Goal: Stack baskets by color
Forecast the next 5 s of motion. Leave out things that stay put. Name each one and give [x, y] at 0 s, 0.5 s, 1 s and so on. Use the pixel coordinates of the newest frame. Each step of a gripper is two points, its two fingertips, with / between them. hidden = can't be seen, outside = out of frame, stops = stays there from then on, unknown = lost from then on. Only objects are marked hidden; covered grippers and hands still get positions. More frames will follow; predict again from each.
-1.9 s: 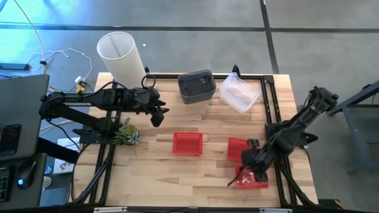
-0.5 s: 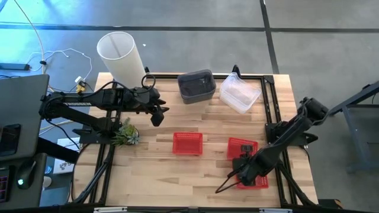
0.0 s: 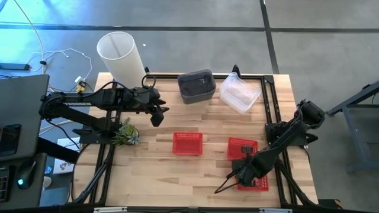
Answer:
red plastic basket: [252, 178] [252, 178] [249, 164] [248, 157] [248, 152] [249, 147] [247, 148] [246, 148] [245, 149] stops
robot's left gripper: [166, 103]/[169, 108] [166, 103]/[169, 109] [166, 103]/[169, 109] [164, 104]/[167, 110] [164, 104]/[167, 110] [164, 104]/[167, 110] [163, 105]/[166, 110] [163, 105]/[166, 110] [163, 105]/[165, 111] [163, 105]/[165, 111] [168, 116]/[170, 122]
robot's right gripper: [242, 169]/[242, 168] [245, 167]/[245, 167] [242, 154]/[242, 154] [239, 139]/[239, 139] [241, 133]/[241, 133] [241, 135]/[241, 135] [239, 138]/[239, 138] [238, 137]/[238, 137] [238, 139]/[238, 138] [237, 138]/[237, 134] [232, 136]/[232, 131]

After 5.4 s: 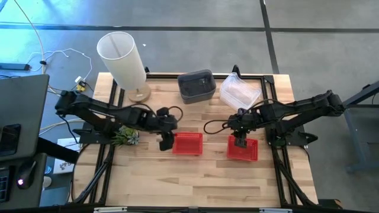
red plastic basket: [188, 144] [188, 144] [188, 144] [188, 144] [189, 143] [195, 140] [202, 137] [205, 134] [205, 131] [205, 128] [207, 128]
robot's left gripper: [176, 127]/[176, 134] [181, 130]/[182, 136] [181, 128]/[181, 134] [181, 129]/[181, 135] [180, 131]/[181, 135] [182, 133]/[182, 133] [192, 126]/[192, 126] [193, 124]/[193, 124] [192, 121]/[192, 121] [194, 121]/[194, 121] [194, 120]/[196, 125]
robot's right gripper: [231, 135]/[232, 131] [229, 135]/[230, 131] [229, 135]/[230, 131] [229, 135]/[230, 131] [229, 135]/[229, 131] [223, 137]/[224, 133] [220, 130]/[222, 126] [215, 123]/[217, 120] [213, 121]/[215, 118] [214, 121]/[214, 120] [216, 120]/[216, 120]

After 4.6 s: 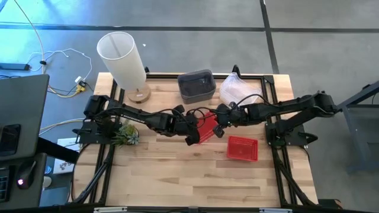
red plastic basket: [205, 127] [208, 129] [212, 124] [220, 125] [230, 128] [237, 132] [239, 138] [242, 145] [246, 146] [242, 151] [242, 151]
robot's left gripper: [194, 121]/[194, 122] [194, 123]/[196, 128] [195, 122]/[196, 128] [193, 120]/[194, 126] [191, 120]/[193, 126] [189, 121]/[191, 127] [189, 125]/[190, 131] stops
robot's right gripper: [214, 120]/[214, 120] [217, 119]/[217, 119] [222, 115]/[222, 115] [233, 108]/[233, 108] [248, 113]/[248, 113] [250, 129]/[250, 129] [251, 142]/[251, 142] [255, 143]/[255, 143] [261, 143]/[261, 143] [256, 148]/[256, 148] [257, 149]/[258, 149]

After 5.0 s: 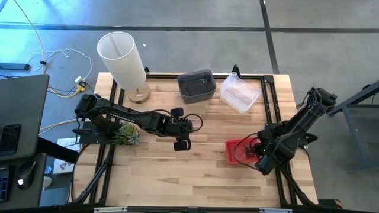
clear plastic container stack: [240, 93] [240, 93] [240, 93] [240, 93] [240, 92] [240, 91] [243, 88] [244, 86] stops
robot's left gripper: [188, 126]/[189, 132] [188, 126]/[189, 132] [186, 123]/[186, 129] [180, 113]/[182, 119] [177, 112]/[178, 118] [177, 112]/[178, 118] [177, 112]/[178, 118] [177, 112]/[178, 118] [176, 112]/[178, 118] [181, 111]/[183, 117] [184, 107]/[186, 112]
robot's right gripper: [257, 149]/[258, 149] [255, 143]/[259, 142] [249, 126]/[253, 124] [242, 115]/[246, 113] [238, 112]/[241, 110] [240, 110]/[244, 108] [247, 103]/[251, 101] [251, 97]/[255, 94] [231, 107]/[235, 105] [220, 103]/[223, 100] [218, 93]/[222, 90]

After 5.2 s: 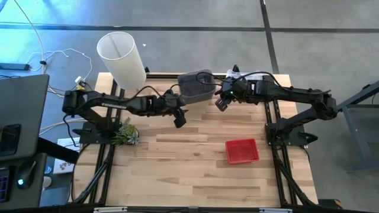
red plastic basket: [242, 151] [242, 151] [242, 151] [242, 151] [242, 151] [242, 151] [242, 151] [241, 149] [239, 142] [236, 131] [235, 127]
red plastic basket: [242, 152] [242, 152] [242, 152] [242, 152] [242, 152] [242, 152] [242, 152] [241, 149] [239, 143] [236, 131] [235, 128]
red plastic basket: [242, 151] [242, 151] [242, 151] [242, 151] [242, 151] [242, 151] [242, 151] [241, 148] [239, 142] [236, 130] [235, 127]
robot's left gripper: [185, 106]/[187, 110] [186, 102]/[188, 106] [183, 93]/[186, 97] [184, 97]/[187, 102] [185, 99]/[188, 104] stops
robot's right gripper: [219, 94]/[223, 91] [220, 94]/[224, 91] [221, 96]/[224, 93] [227, 109]/[230, 106] [234, 137]/[235, 133] [241, 160]/[242, 156] [243, 173]/[244, 169] [243, 171]/[244, 167] [236, 161]/[238, 158] [233, 148]/[236, 145] [229, 144]/[232, 141]

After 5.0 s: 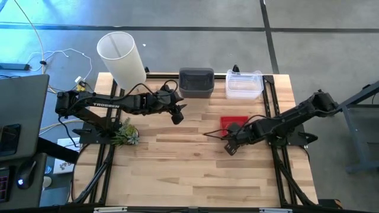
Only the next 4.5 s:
robot's left gripper: [183, 100]/[186, 105] [183, 100]/[186, 105] [181, 101]/[183, 106] [172, 110]/[173, 115] [164, 117]/[165, 121] [159, 122]/[160, 127] [157, 124]/[156, 130] stops
robot's right gripper: [229, 144]/[232, 141] [228, 139]/[230, 136] [222, 141]/[224, 138] [223, 128]/[224, 123] [234, 119]/[235, 115] [245, 113]/[246, 109] [250, 112]/[250, 108] [241, 120]/[241, 116] [239, 122]/[238, 118] [239, 123]/[238, 118]

